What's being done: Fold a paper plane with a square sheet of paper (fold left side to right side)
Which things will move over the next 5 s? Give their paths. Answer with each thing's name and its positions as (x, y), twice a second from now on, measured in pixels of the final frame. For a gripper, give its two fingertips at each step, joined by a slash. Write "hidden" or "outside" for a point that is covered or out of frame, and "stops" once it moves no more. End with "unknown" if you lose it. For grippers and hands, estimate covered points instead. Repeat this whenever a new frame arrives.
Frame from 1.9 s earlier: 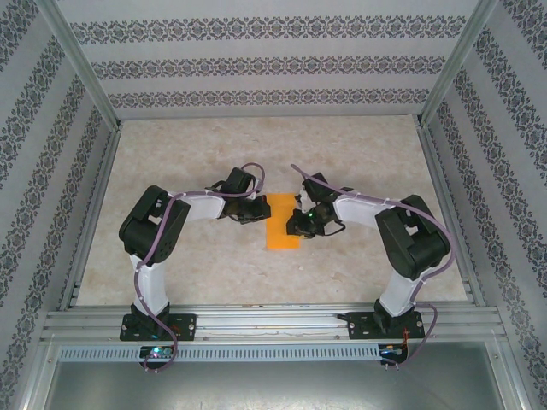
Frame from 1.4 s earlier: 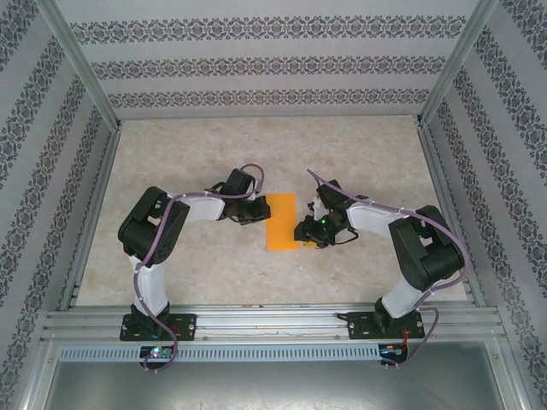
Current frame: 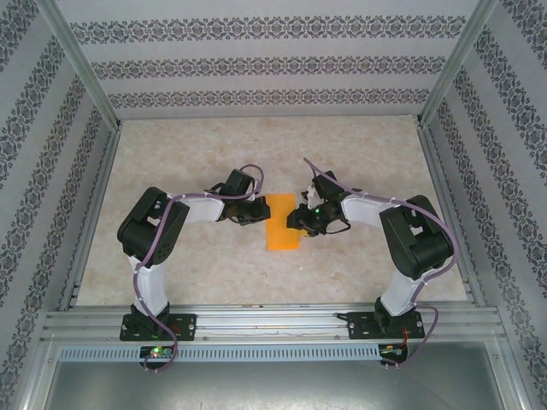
robot's left gripper: (269, 217)/(270, 217) (269, 217)/(270, 217) (268, 217)/(270, 216) (265, 209)/(275, 209) (285, 238)/(300, 250) (288, 235)/(302, 249) (291, 239)/(295, 244) (292, 239)/(292, 239) (285, 235)/(285, 235) (282, 235)/(282, 235) (277, 233)/(278, 233)
robot's right gripper: (287, 228)/(295, 232) (290, 219)/(295, 222) (292, 222)/(292, 222) (292, 223)/(292, 223) (292, 222)/(292, 223) (293, 222)/(293, 222) (293, 222)/(293, 222) (295, 211)/(300, 215) (313, 217)/(315, 218) (295, 241)/(296, 241) (294, 244)/(294, 245)

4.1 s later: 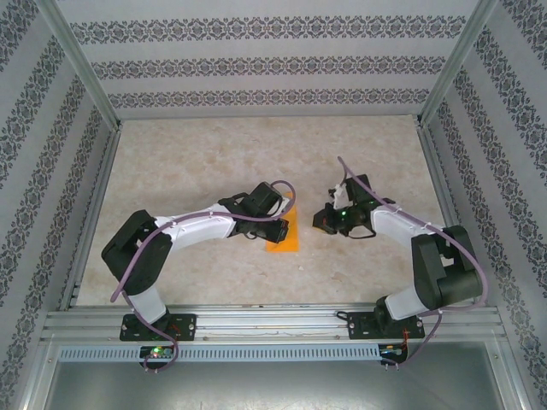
robot's left gripper: (284, 235)/(284, 235) (281, 235)/(281, 235) (277, 233)/(278, 233) (275, 231)/(276, 231) stops
robot's right gripper: (311, 226)/(311, 226) (295, 243)/(295, 243) stops

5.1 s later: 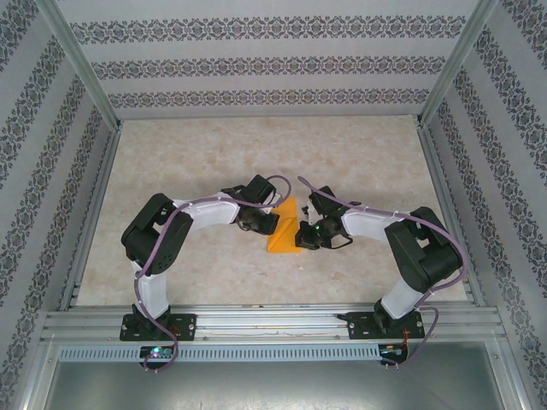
robot's left gripper: (272, 230)/(272, 230) (272, 230)/(272, 230) (273, 230)/(273, 230) (273, 230)/(273, 230) (273, 230)/(273, 230) (267, 223)/(275, 226) (270, 227)/(273, 228) (275, 242)/(277, 242) (274, 246)/(275, 246) stops
robot's right gripper: (297, 246)/(298, 246) (293, 231)/(293, 231) (281, 228)/(282, 228) (280, 230)/(280, 230) (283, 233)/(284, 233) stops

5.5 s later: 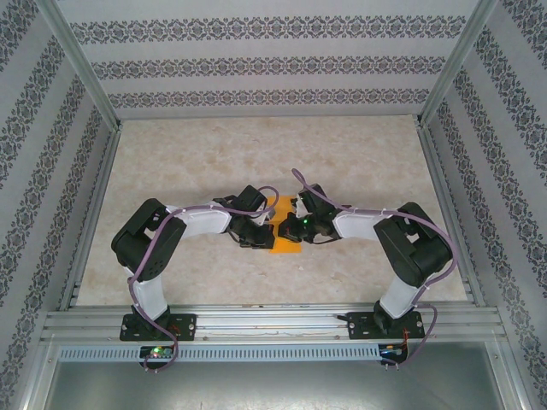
robot's right gripper: (278, 235)/(278, 235) (278, 238)/(279, 238) (280, 239)/(280, 239) (281, 238)/(282, 238) (286, 233)/(286, 233) (291, 228)/(291, 228) (299, 222)/(299, 222) (304, 218)/(305, 218) (302, 217)/(302, 217) (293, 226)/(293, 226) (293, 226)/(293, 227)

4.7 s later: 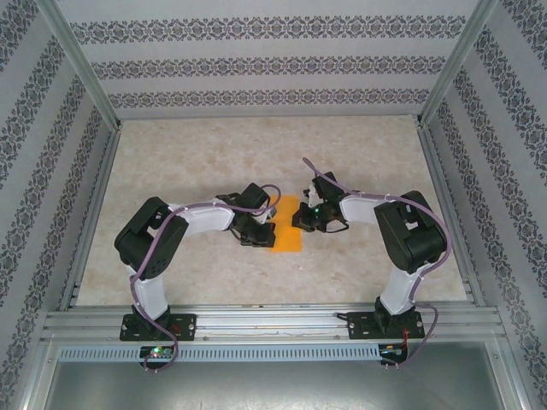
robot's left gripper: (272, 247)/(272, 247) (276, 240)/(276, 240) (284, 239)/(285, 239) (282, 240)/(282, 240) (282, 241)/(282, 241) (280, 241)/(281, 241) (274, 243)/(276, 244) (273, 245)/(274, 245) (271, 247)/(272, 247) stops

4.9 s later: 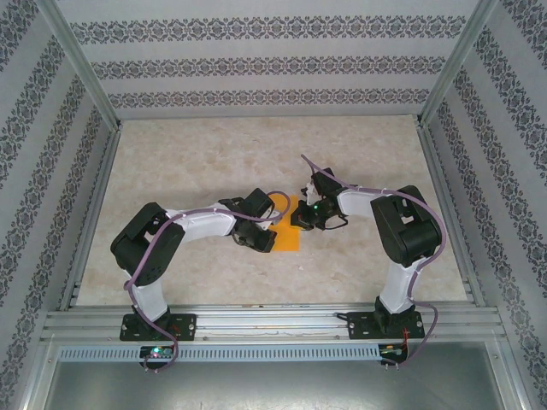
orange folded paper: (283, 223) (283, 223) (283, 223) (283, 223) (283, 223) (283, 223) (283, 222) (283, 221) (286, 199) (290, 165) (282, 155)
robot's left gripper: (269, 250)/(269, 250) (268, 250)/(268, 250) (265, 252)/(268, 253) (256, 230)/(267, 232) (263, 224)/(273, 224) (272, 221)/(273, 221) (270, 216)/(270, 216) (268, 215)/(270, 215) (251, 199)/(266, 198) (246, 171)/(257, 168) (267, 167)/(271, 163)
robot's right gripper: (292, 227)/(292, 227) (292, 227)/(292, 227) (291, 226)/(292, 226) (293, 206)/(303, 210) (302, 209)/(320, 220) (300, 206)/(315, 217) (293, 212)/(304, 220) (282, 217)/(287, 220) (285, 210)/(285, 210) (301, 156)/(301, 156) (288, 155)/(288, 155)

